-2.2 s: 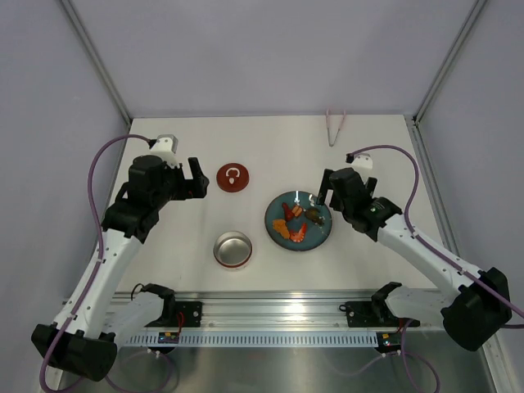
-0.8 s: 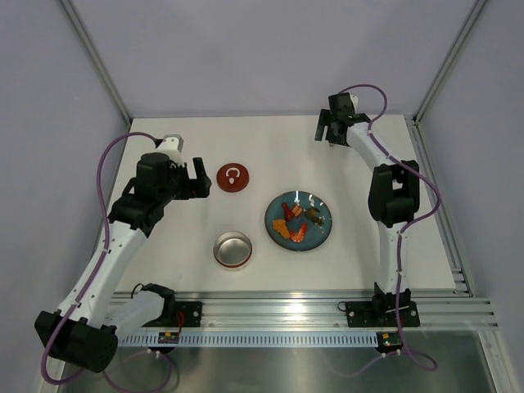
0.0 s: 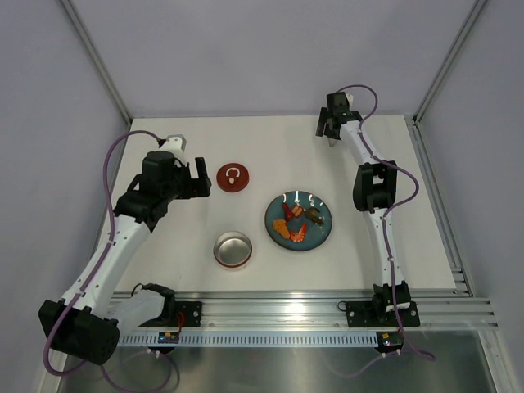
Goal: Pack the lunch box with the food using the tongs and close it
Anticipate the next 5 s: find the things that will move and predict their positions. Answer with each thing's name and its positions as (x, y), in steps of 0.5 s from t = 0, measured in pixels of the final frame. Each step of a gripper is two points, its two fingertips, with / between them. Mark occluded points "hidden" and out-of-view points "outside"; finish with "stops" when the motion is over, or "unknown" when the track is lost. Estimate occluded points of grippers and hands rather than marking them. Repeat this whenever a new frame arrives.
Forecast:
metal tongs with pink tips: (334, 126) (334, 126) (338, 143) (348, 177) (355, 197) stops
robot's right gripper: (324, 136)/(343, 139) (328, 140)/(336, 141) (332, 153)/(337, 153) (343, 195)/(348, 195) (341, 207)/(365, 211) (341, 200)/(364, 206) (341, 195)/(362, 201) (344, 196)/(364, 202) (344, 196)/(362, 201) stops

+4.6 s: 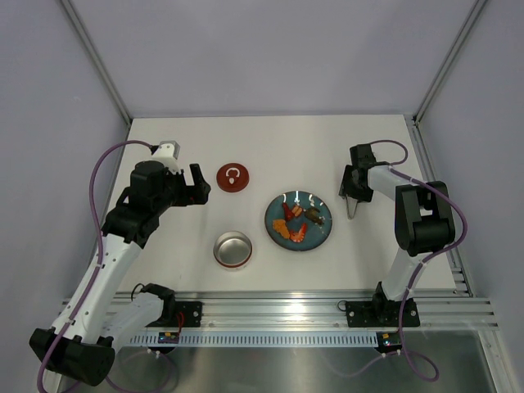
metal tongs with pink tips: (353, 196) (353, 196) (354, 198) (351, 201) (342, 211) (337, 226) (331, 232) (324, 236) (318, 239) (315, 241) (311, 244)
robot's right gripper: (345, 197)/(360, 200) (343, 198)/(359, 201) (349, 200)/(352, 201) (350, 199)/(353, 200) (337, 218)/(340, 219) (331, 231)/(337, 231) (329, 236)/(337, 237) (320, 241)/(329, 241) (314, 245)/(325, 245) (311, 247)/(323, 247) (307, 250)/(318, 250)

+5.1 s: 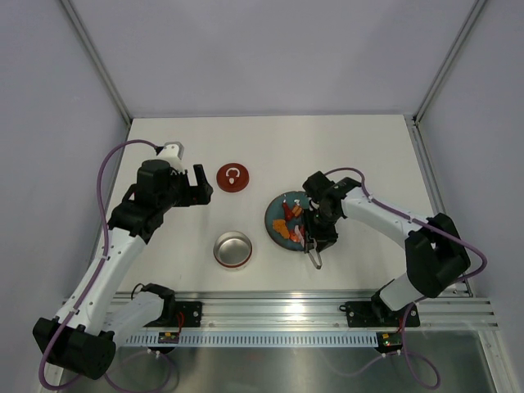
metal tongs with pink tips: (309, 245) (310, 244) (309, 245) (309, 244) (309, 245) (309, 237) (308, 229) stops
round steel lunch box with red rim: (232, 250) (232, 250) (232, 250) (232, 250) (232, 250) (232, 250) (232, 250) (232, 250) (233, 244) (238, 234) (244, 219)
red-orange shrimp: (299, 234) (299, 234) (299, 234) (301, 234) (301, 233) (301, 225) (300, 215) stops
robot's left gripper: (183, 189)/(212, 188) (183, 189)/(212, 188) (183, 191)/(212, 190) (183, 191)/(212, 190) (183, 191)/(212, 190) (185, 194)/(213, 192) (193, 227)/(216, 221) (205, 244)/(215, 241) (213, 247)/(219, 245) (223, 231)/(224, 231) (228, 219)/(229, 219)
robot's right gripper: (306, 251)/(317, 251) (308, 250)/(317, 250) (306, 251)/(315, 250) (307, 249)/(315, 248) (308, 250)/(314, 249) (309, 243)/(315, 242) (308, 234)/(314, 232) stops

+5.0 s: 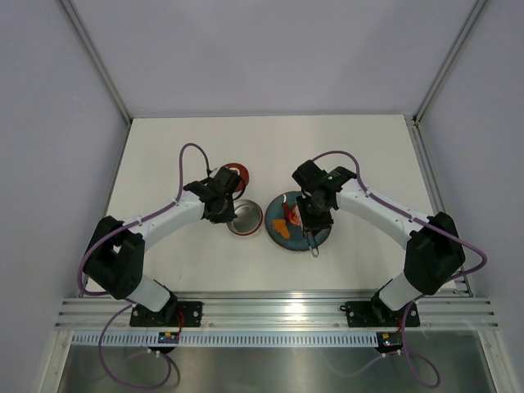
metal tongs with pink tips: (306, 232) (303, 228) (288, 223) (267, 225) (260, 228) (257, 232) (256, 231) (257, 228) (274, 219) (318, 230) (326, 232)
red-orange shrimp: (298, 217) (293, 215) (278, 209) (254, 215) (248, 217) (243, 221) stops
robot's left gripper: (226, 219)/(228, 219) (222, 222)/(231, 221) (219, 215)/(231, 213) (198, 200)/(212, 197) (196, 203)/(210, 199) stops
robot's right gripper: (306, 236)/(312, 235) (303, 233)/(309, 232) (288, 228)/(295, 227) (266, 232)/(272, 230) (259, 231)/(265, 229) (256, 236)/(262, 234) (255, 237)/(262, 234) (253, 235)/(260, 232) (273, 221)/(280, 219) (315, 240)/(323, 239) (325, 238)/(333, 238)

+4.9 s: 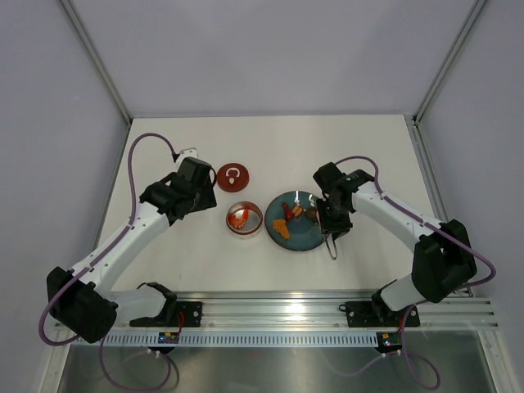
metal tongs with pink tips: (327, 232) (323, 232) (319, 237) (321, 232) (319, 238) (317, 242) (317, 242) (312, 235) (300, 223) (273, 225) (258, 237)
robot's right gripper: (325, 238)/(333, 238) (320, 238)/(328, 238) (316, 243)/(323, 243) (317, 237)/(325, 237) (316, 245)/(325, 245) (315, 248)/(323, 247) (314, 246)/(321, 245) (314, 239)/(321, 238) (304, 228)/(311, 227) (270, 232)/(277, 230) (256, 246)/(262, 244)

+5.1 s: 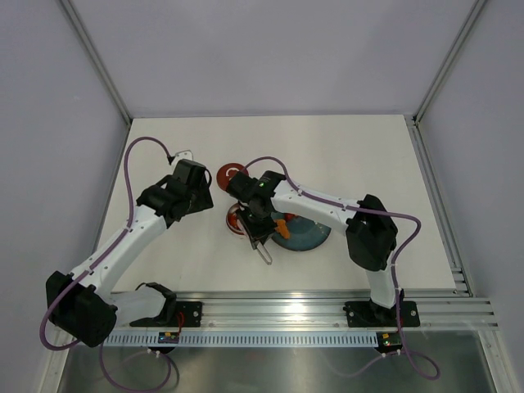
metal tongs with pink tips: (255, 241) (254, 242) (254, 240) (255, 230) (276, 217) (312, 231) (309, 234) (304, 230) (302, 230) (298, 236) (297, 234)
robot's right gripper: (255, 246)/(261, 244) (254, 247)/(260, 244) (253, 246)/(261, 242) (254, 236)/(260, 233) (282, 218)/(287, 217) (313, 238)/(317, 237) (307, 239)/(312, 238) (301, 235)/(308, 233) (299, 237)/(307, 235) (296, 241)/(304, 239) (295, 240)/(304, 237)

